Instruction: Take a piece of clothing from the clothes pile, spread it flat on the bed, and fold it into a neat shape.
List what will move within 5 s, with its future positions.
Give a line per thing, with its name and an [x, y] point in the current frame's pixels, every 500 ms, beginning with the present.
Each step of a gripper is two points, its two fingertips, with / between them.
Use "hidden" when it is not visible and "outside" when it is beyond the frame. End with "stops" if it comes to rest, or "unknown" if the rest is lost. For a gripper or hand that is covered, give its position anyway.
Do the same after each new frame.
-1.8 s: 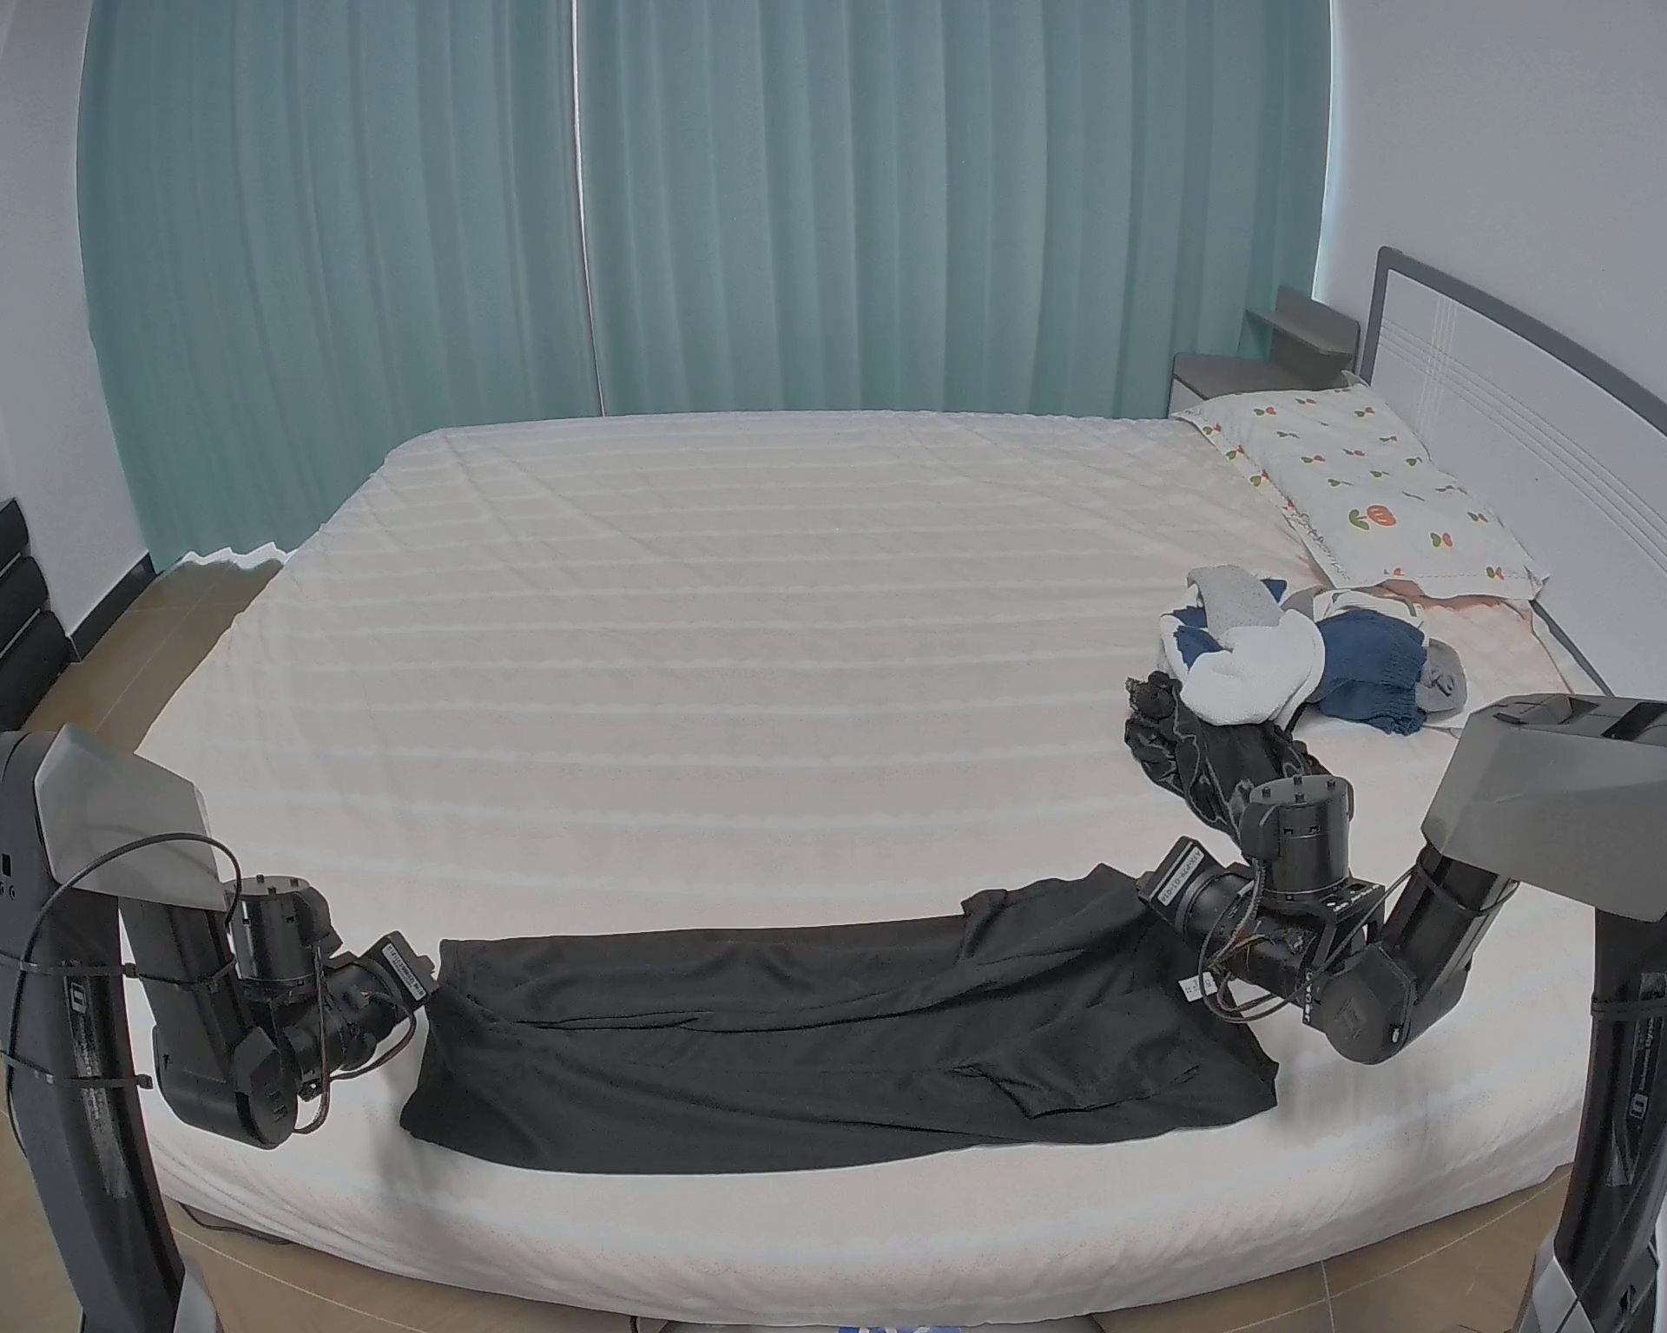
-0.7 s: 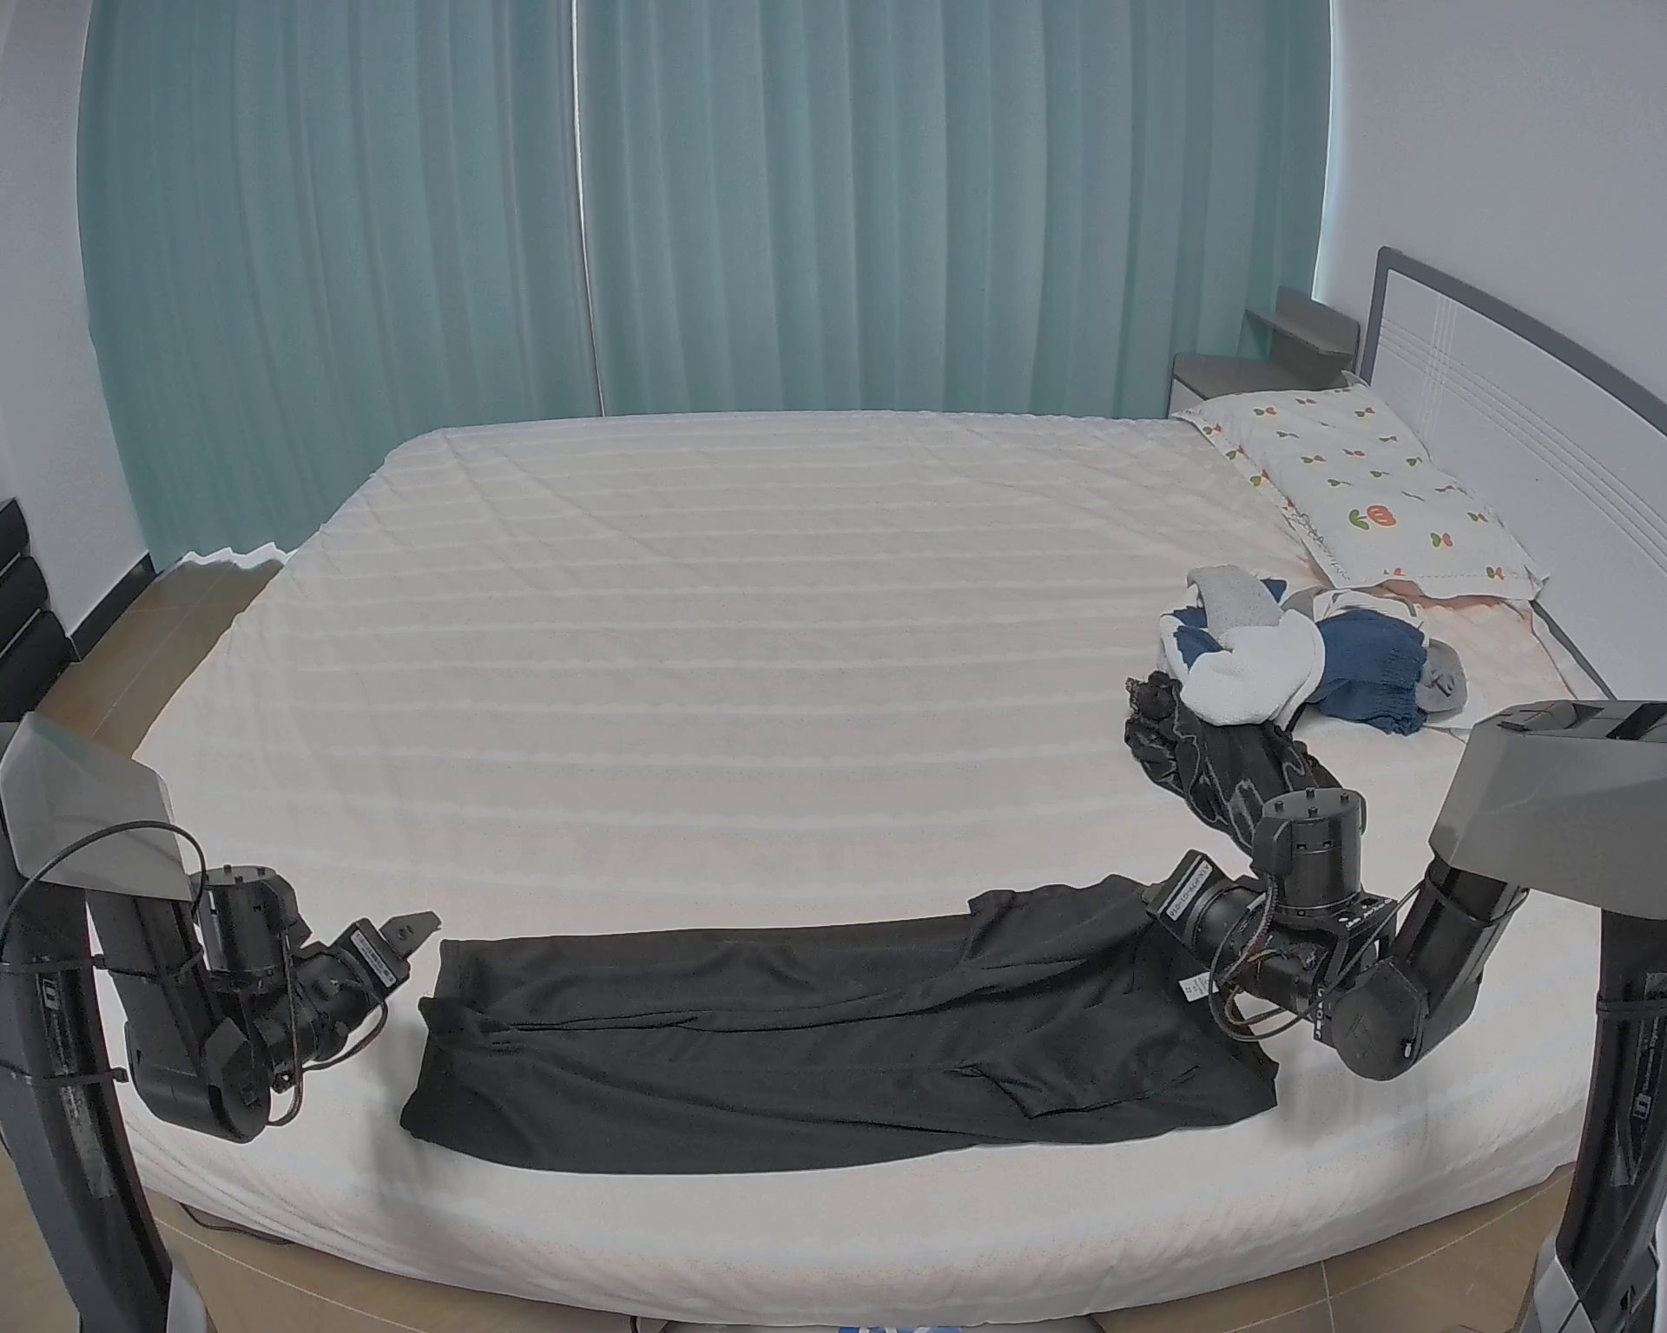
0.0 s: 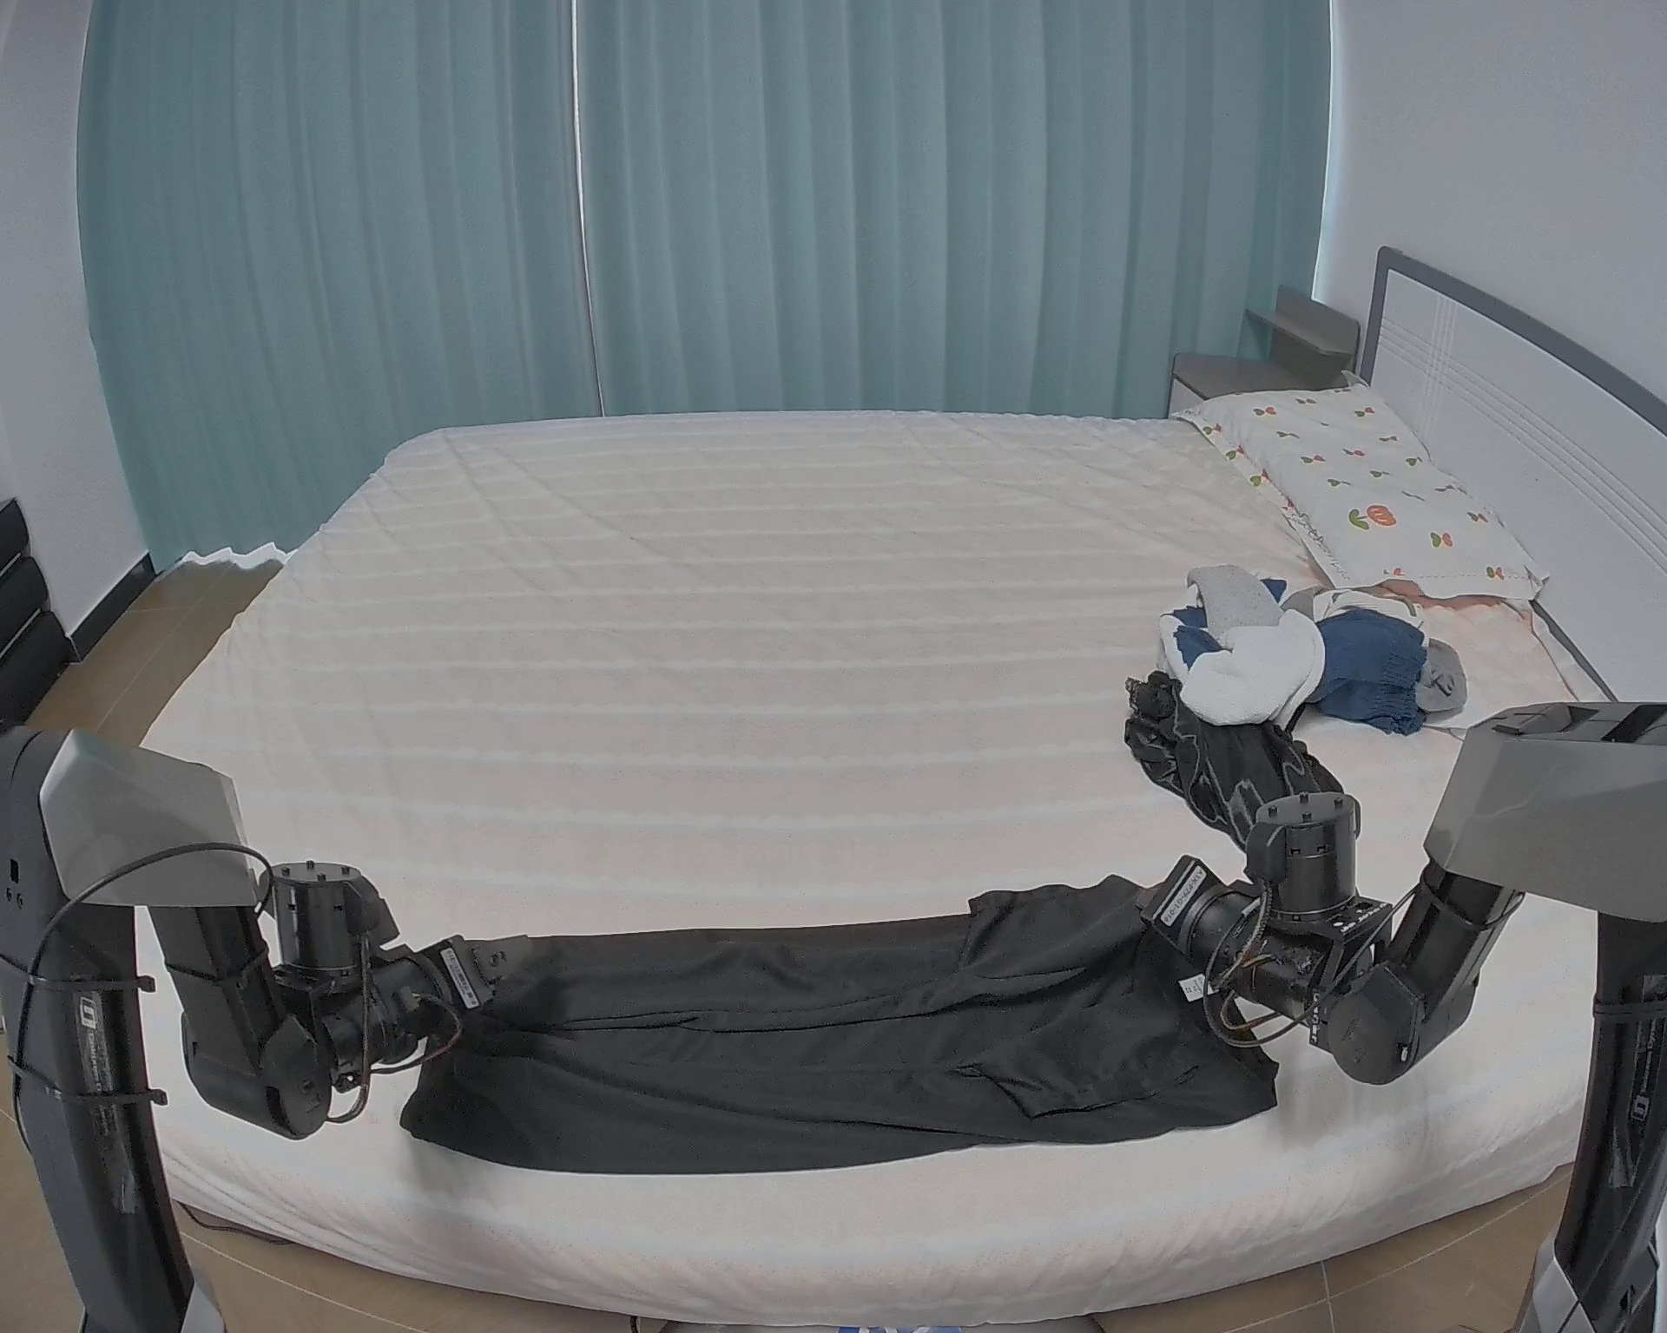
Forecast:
robot's left gripper: [439, 977]/[525, 940] [472, 998]/[486, 993] [444, 945]/[449, 943] [426, 913]/[431, 911] [420, 921]/[424, 918] [427, 975]/[432, 972] [414, 1013]/[459, 991] [364, 957]/[435, 901] [412, 946]/[483, 894] [447, 954]/[485, 935] [435, 919]/[440, 915]
robot's right gripper: [1148, 891]/[1152, 895] [1148, 896]/[1153, 900] [1157, 874]/[1161, 878] [1161, 843]/[1165, 848] [1170, 872]/[1174, 875] [1171, 971]/[1177, 973] [1143, 981]/[1192, 995] [1143, 913]/[1221, 961] [1132, 914]/[1192, 981] stops

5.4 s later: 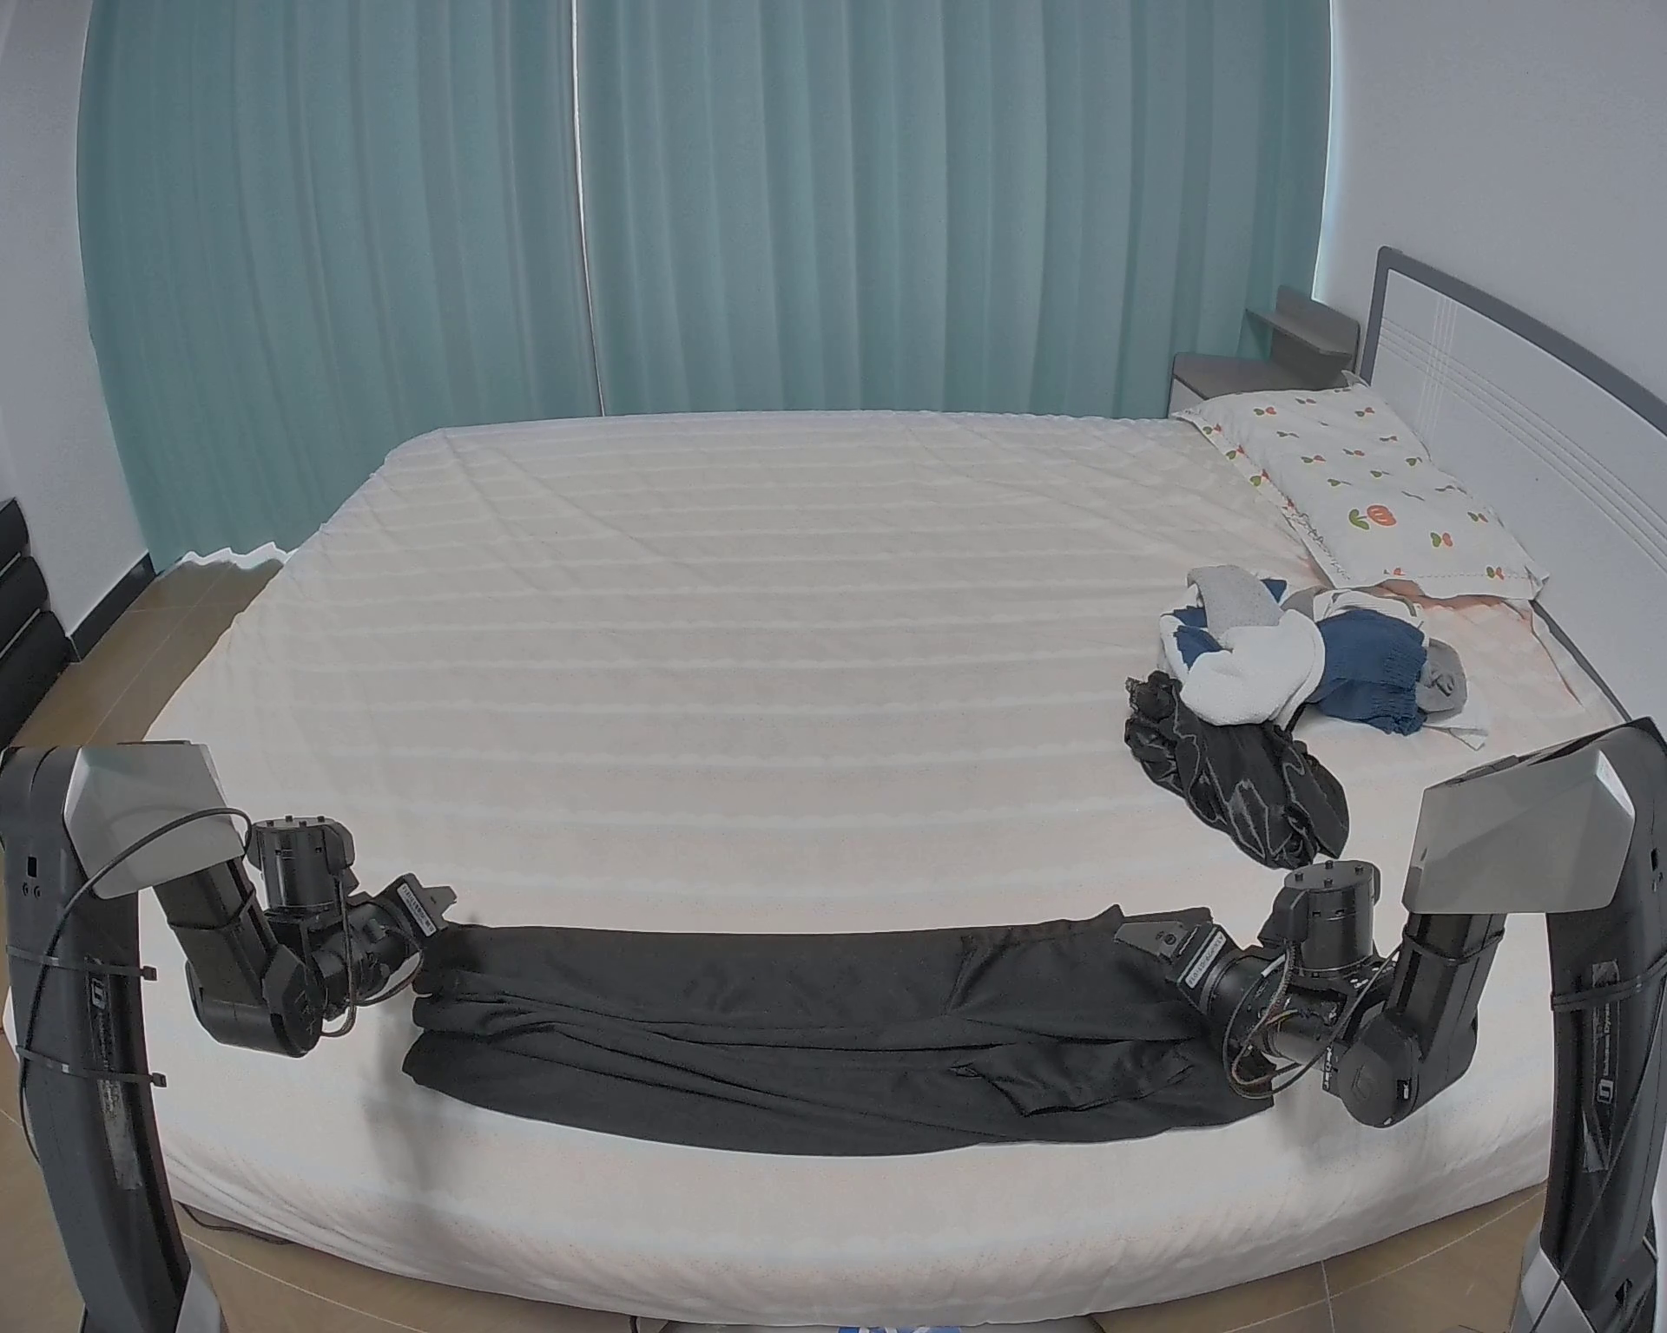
black trousers: [839, 1034] [839, 1034] [839, 1034] [838, 1031] [836, 1020] [835, 1009] [833, 998] [835, 989] [841, 990] [834, 993] [787, 997]
robot's left gripper: [417, 923]/[451, 897] [400, 935]/[469, 891] [426, 973]/[507, 953] [439, 988]/[513, 975] [457, 976]/[464, 975] [440, 971]/[447, 970] [436, 949]/[442, 947] [478, 917]/[484, 914] [526, 911]/[534, 907] [564, 907]/[573, 903] [641, 894]/[649, 889]
robot's right gripper: [1126, 926]/[1187, 992] [1127, 923]/[1187, 988] [1127, 927]/[1187, 992] [1127, 927]/[1187, 991] [1127, 928]/[1186, 992] [1127, 927]/[1186, 991] [1127, 926]/[1186, 991] [1146, 886]/[1191, 963] [1192, 853]/[1228, 934] stops

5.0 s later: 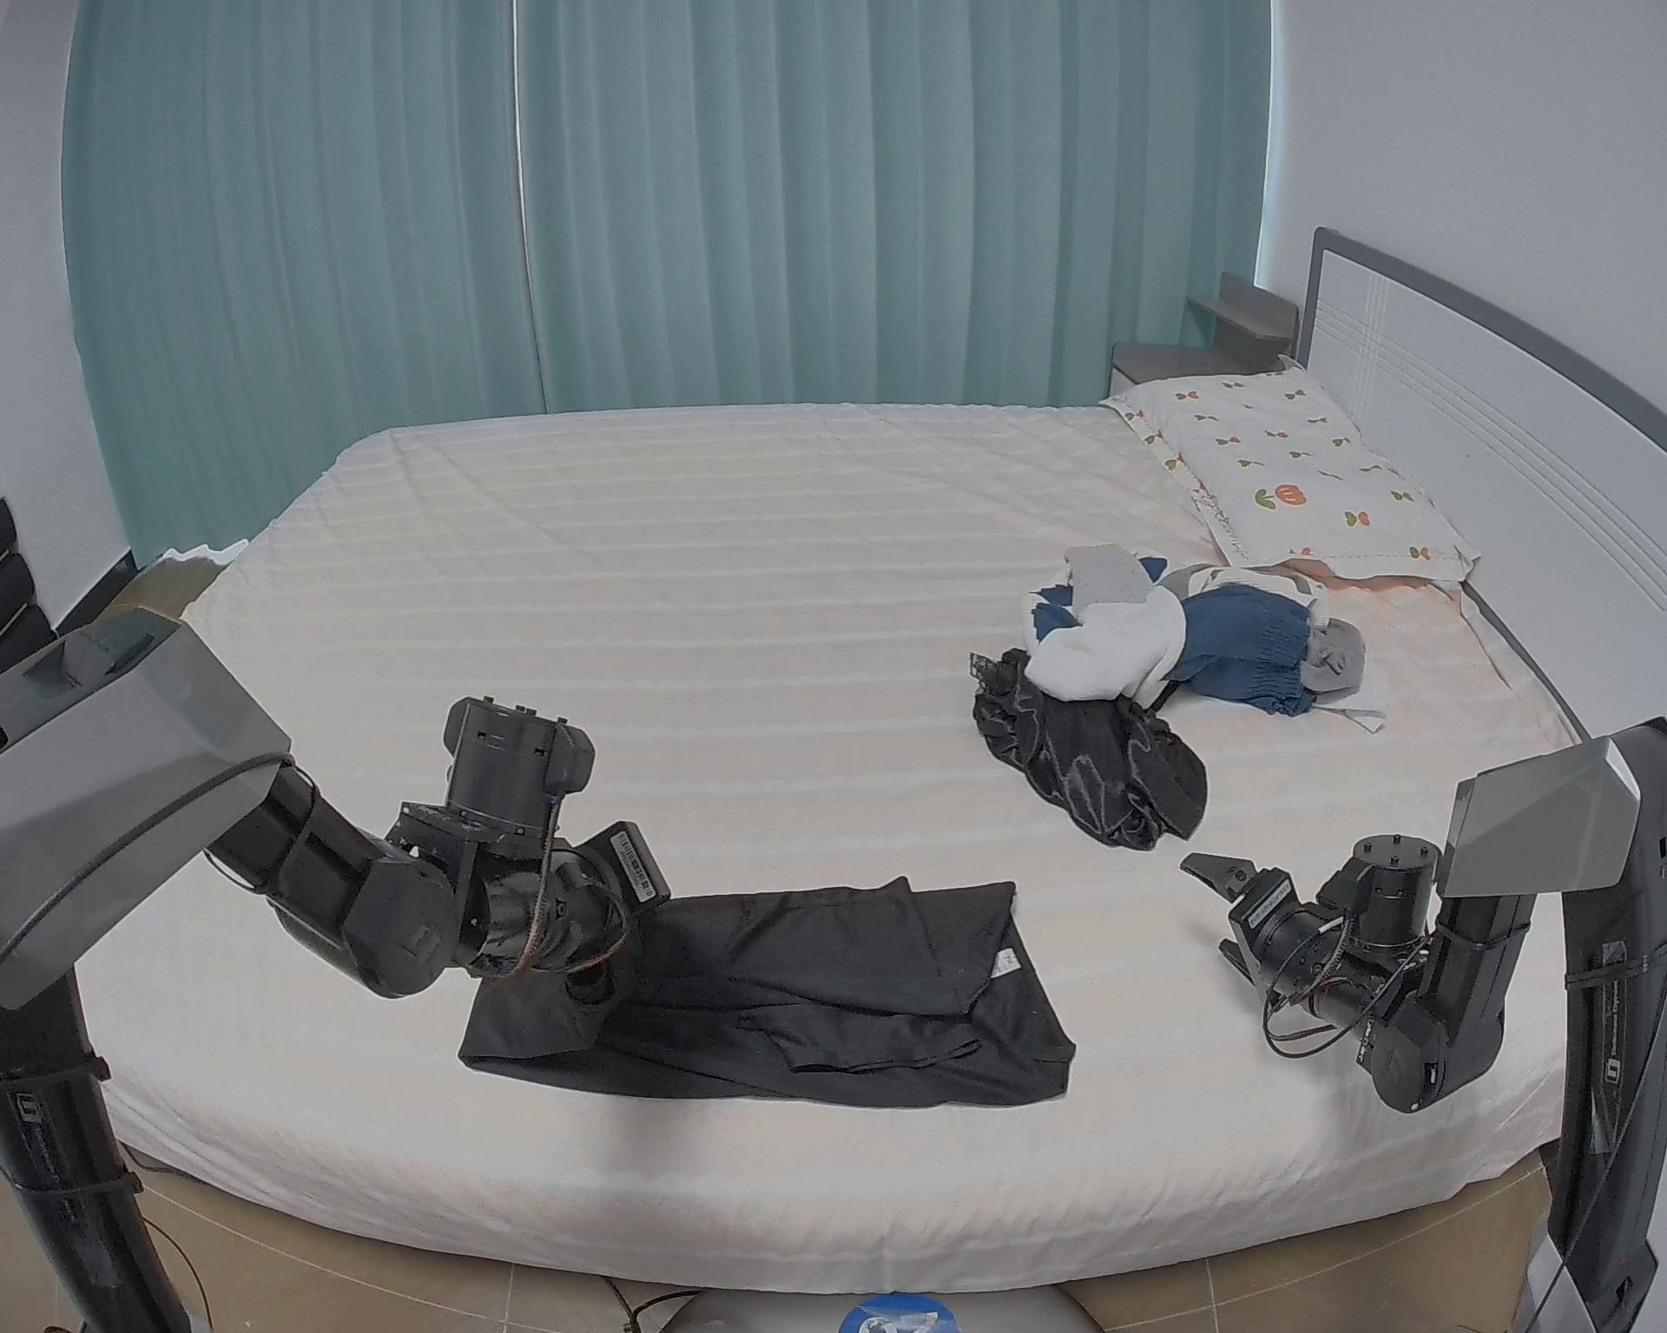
black trousers: [787, 997] [703, 1000] [683, 1015] [675, 1021] [676, 999] [677, 977] [735, 970] [822, 976] [856, 985] stops
robot's left gripper: [641, 894]/[649, 889] [727, 880]/[737, 875] [787, 912]/[797, 907] [742, 927]/[844, 841] [543, 928]/[603, 818] [489, 939]/[534, 825] [458, 943]/[495, 829] [455, 954]/[491, 842] stops
robot's right gripper: [1193, 855]/[1227, 936] [1192, 857]/[1226, 938] [1191, 860]/[1226, 941] [1190, 864]/[1225, 944] [1178, 880]/[1222, 952] [1088, 909]/[1151, 959] [960, 929]/[1044, 955] [947, 948]/[1031, 962] [964, 943]/[1047, 959] [962, 961]/[1047, 975] [999, 991]/[1013, 992]

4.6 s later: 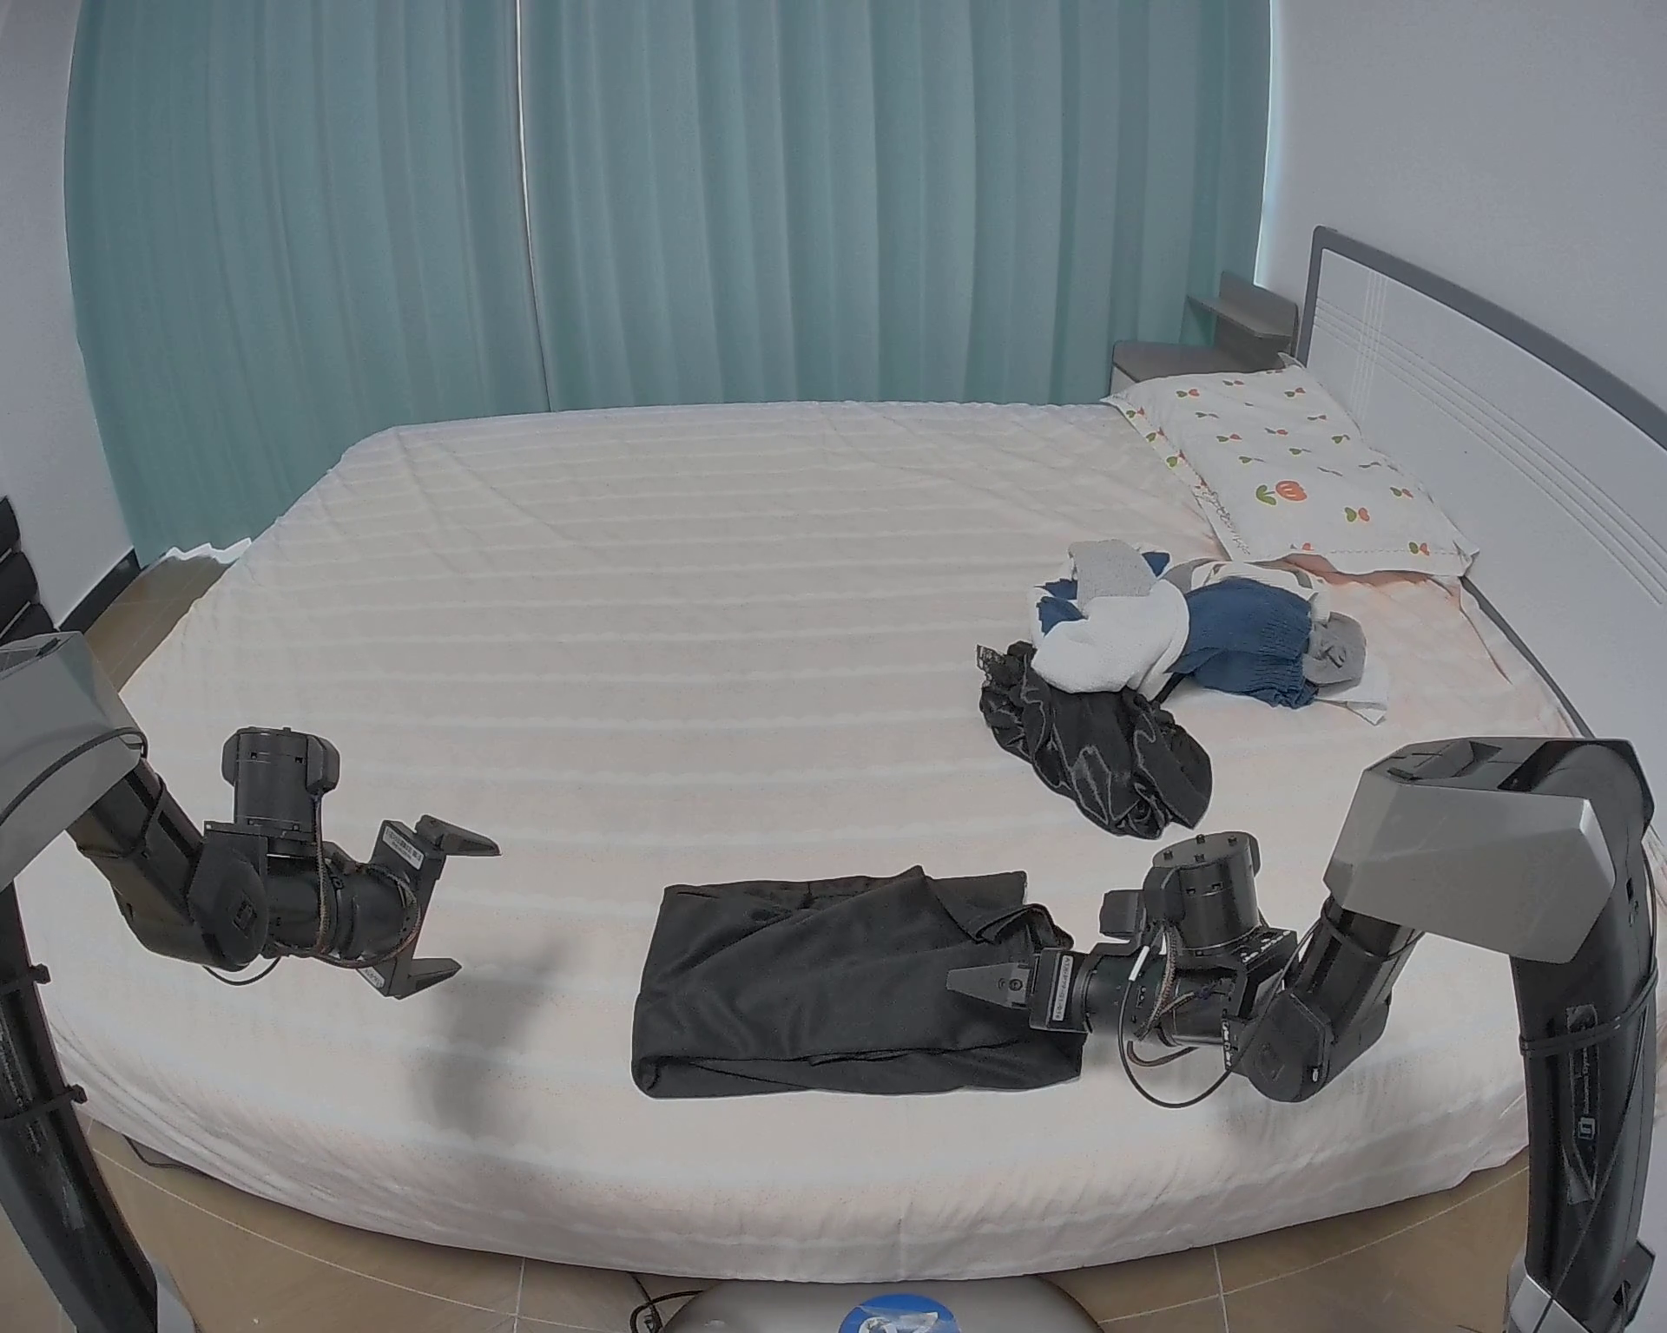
robot's right gripper: [957, 968]/[1043, 981] [1007, 992]/[1012, 993] [1045, 1024]/[1050, 1024] [1020, 995]/[1106, 1004] [1002, 919]/[1091, 935] [986, 891]/[1036, 902] [1023, 863]/[1027, 865] [1034, 867]/[1040, 870] [1010, 871]/[1092, 909] [1001, 982]/[1089, 1005] [1056, 1027]/[1061, 1027]

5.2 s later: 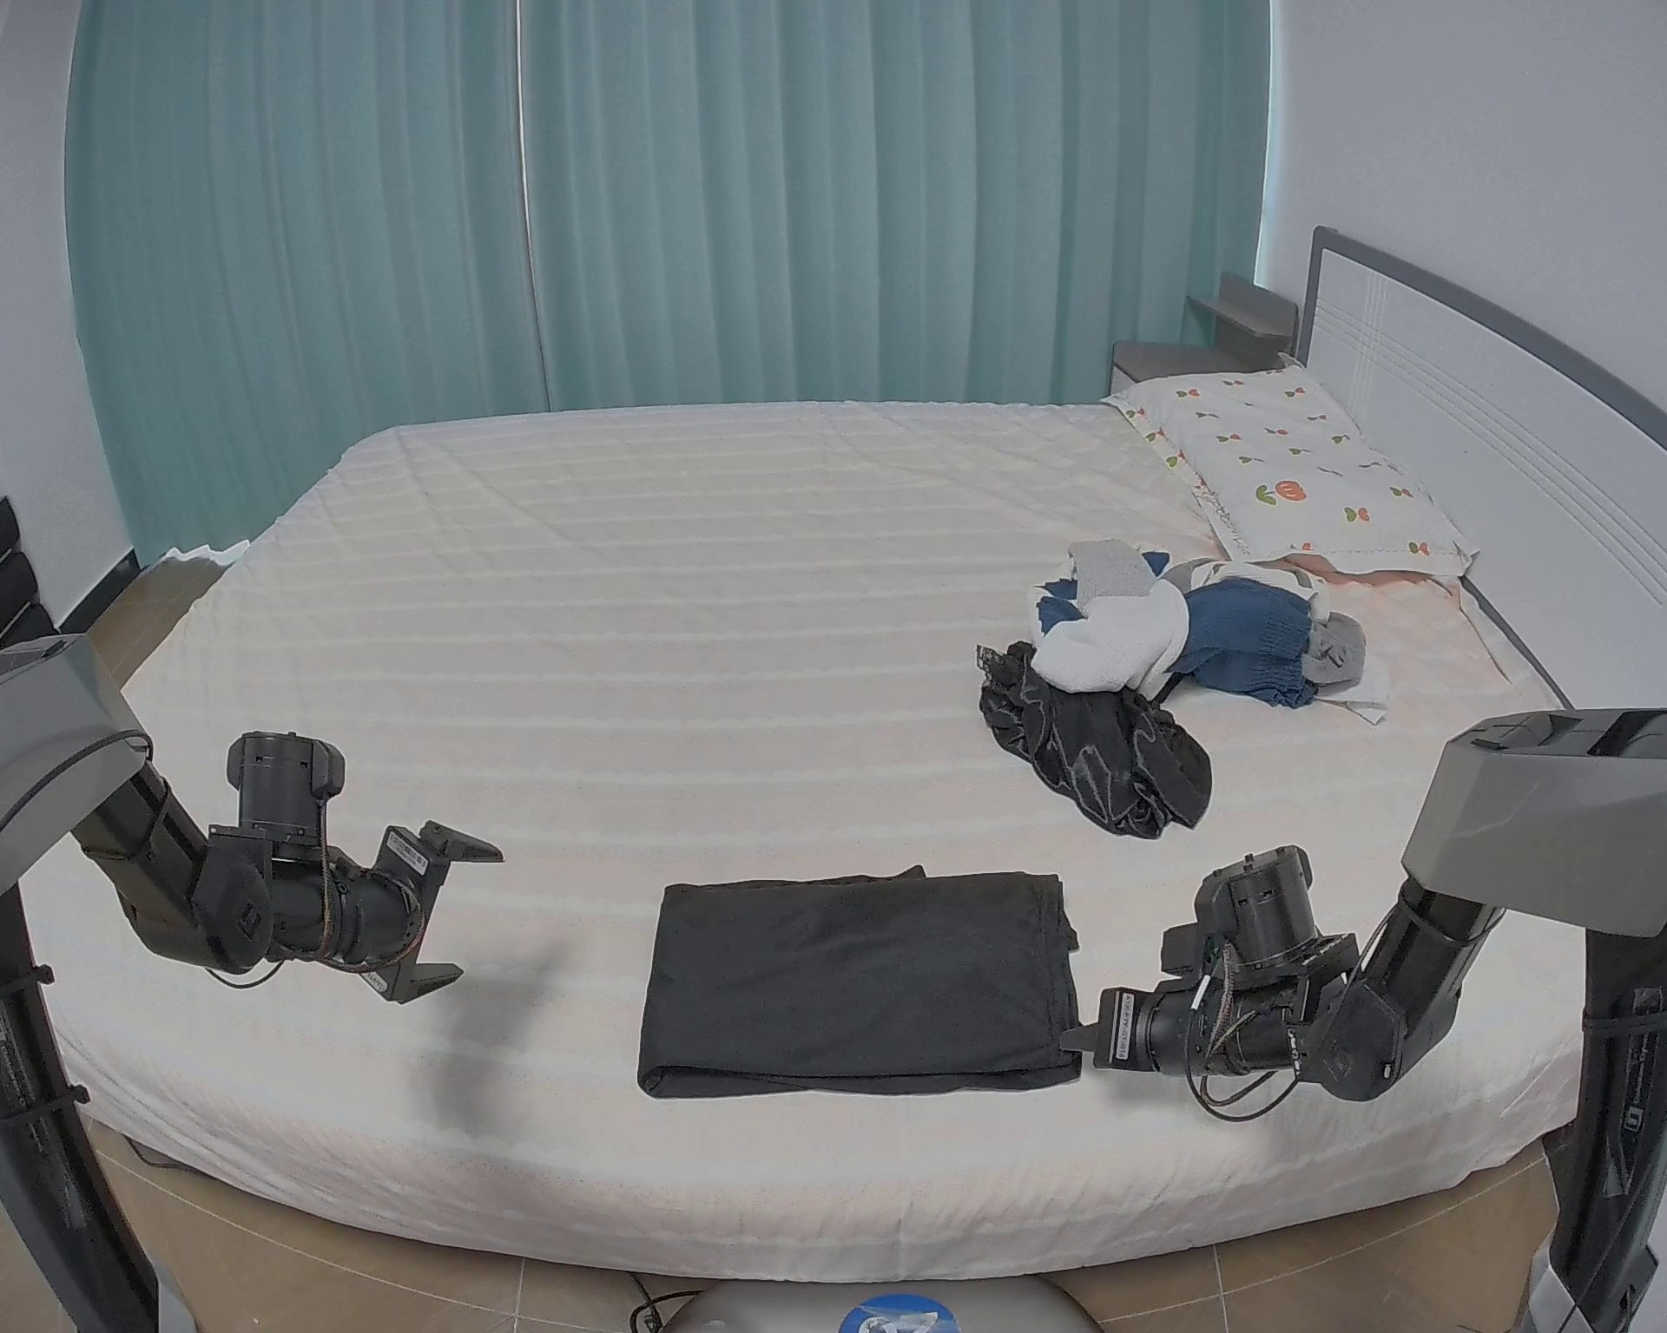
black trousers: [862, 984] [862, 984] [862, 989] [862, 1002] [857, 1018] [753, 1021] [716, 1031] stops
robot's left gripper: [460, 966]/[499, 856] [460, 967]/[499, 857] [460, 966]/[499, 856] [459, 969]/[498, 860] [460, 975]/[499, 865] [474, 984]/[523, 879] [500, 994]/[584, 944] [494, 1016]/[583, 976] [504, 1024]/[591, 983] [541, 1006]/[547, 1002] [535, 1002]/[540, 998]
robot's right gripper: [1067, 1031]/[1072, 1032] [1048, 1014]/[1127, 1027] [1101, 878]/[1164, 937] [1116, 864]/[1167, 927] [1114, 884]/[1165, 946] [1115, 885]/[1166, 947] [1116, 878]/[1166, 938] [1113, 890]/[1164, 949] stops

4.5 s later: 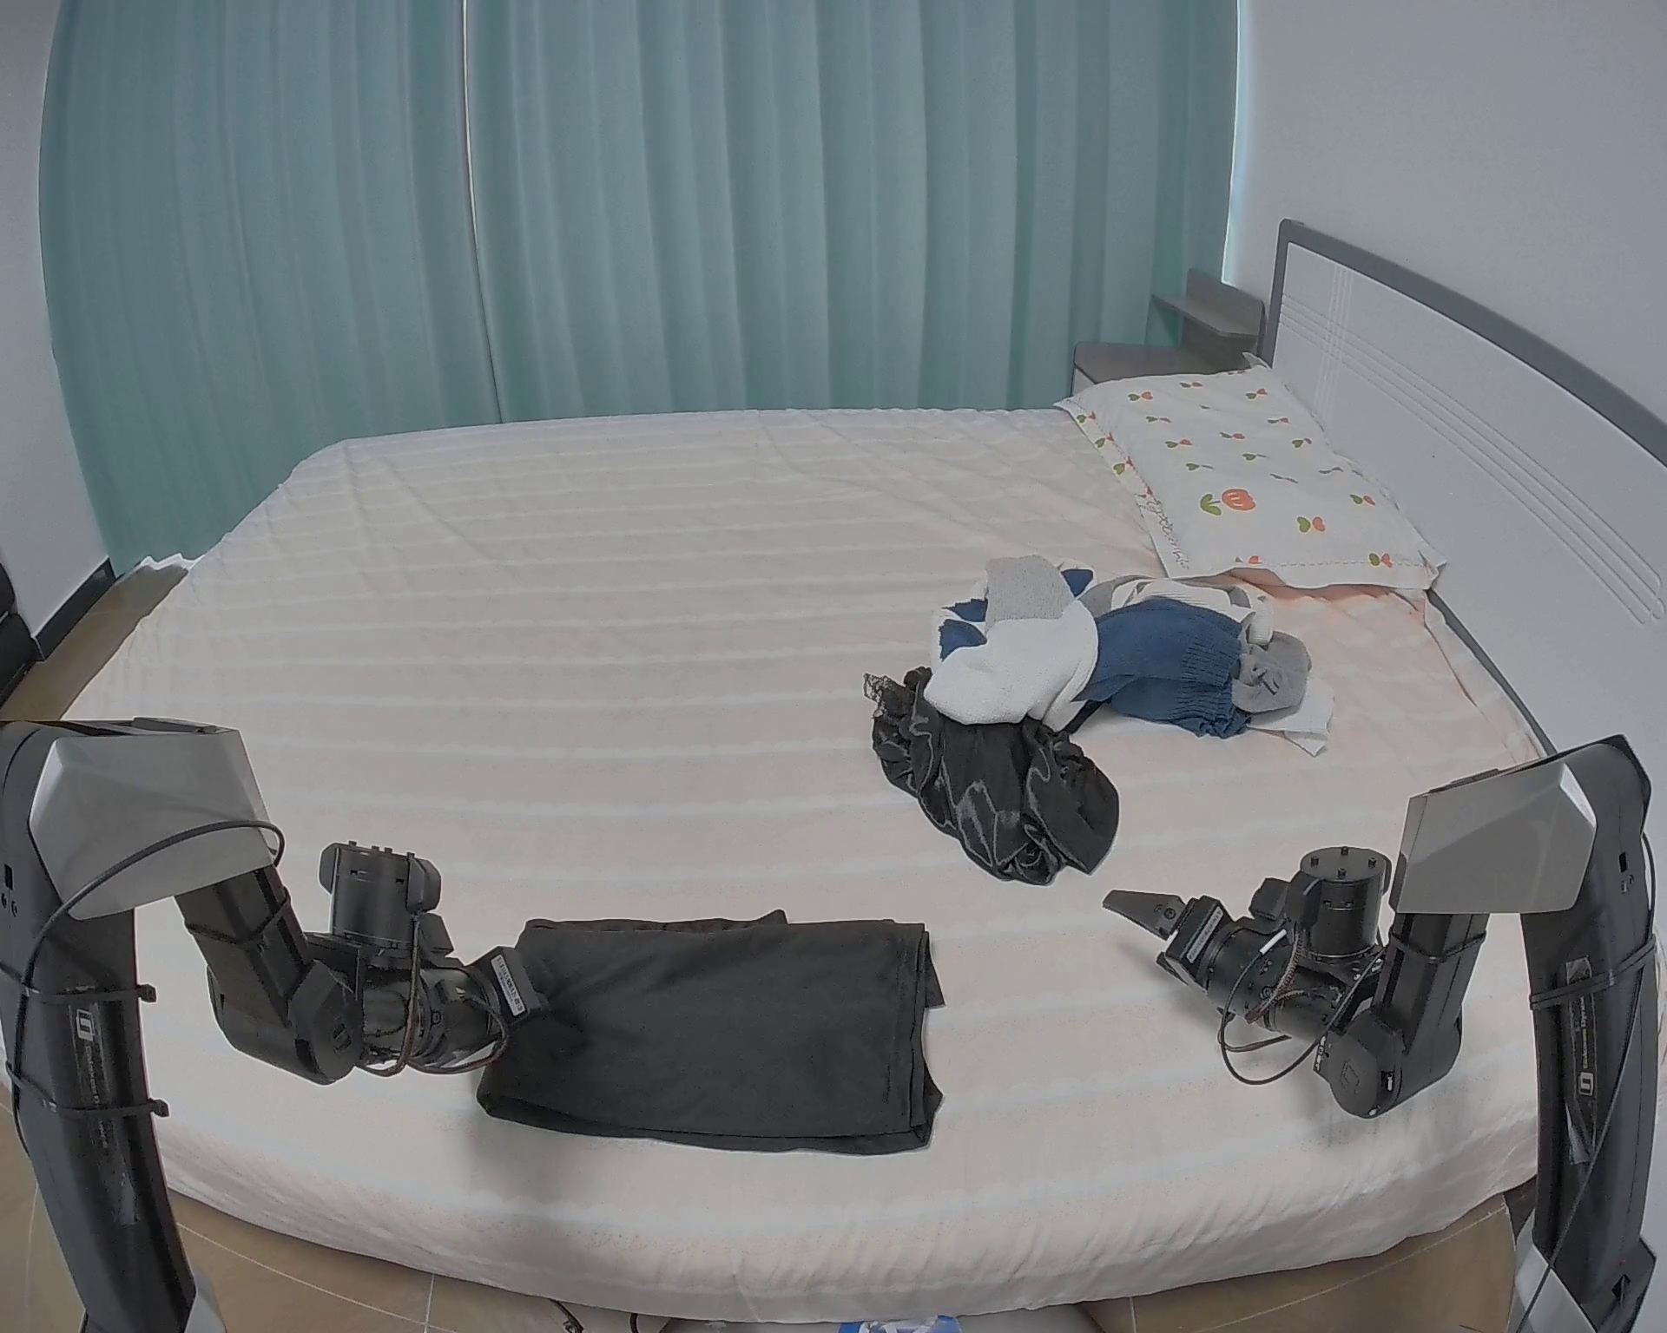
black trousers: [716, 1034] [724, 1039] [731, 1044] [735, 1053] [736, 1064] [741, 1077] stops
robot's left gripper: [541, 1006]/[547, 1002] [535, 1002]/[540, 998] [530, 1011]/[536, 1007] [526, 1020]/[532, 1016] [524, 1029]/[530, 1025] [523, 1040]/[530, 1036] [497, 1039]/[569, 992] [517, 990]/[593, 935] [545, 961]/[550, 957] [530, 952]/[534, 948] [530, 960]/[533, 956]
robot's right gripper: [1114, 891]/[1164, 950] [1113, 891]/[1163, 950] [1114, 891]/[1164, 950] [1114, 892]/[1164, 951] [1114, 893]/[1164, 951] [1114, 893]/[1164, 952] [1113, 894]/[1164, 953] [1111, 896]/[1162, 954] [1106, 906]/[1161, 959] [971, 928]/[1046, 974] [857, 934]/[942, 972]

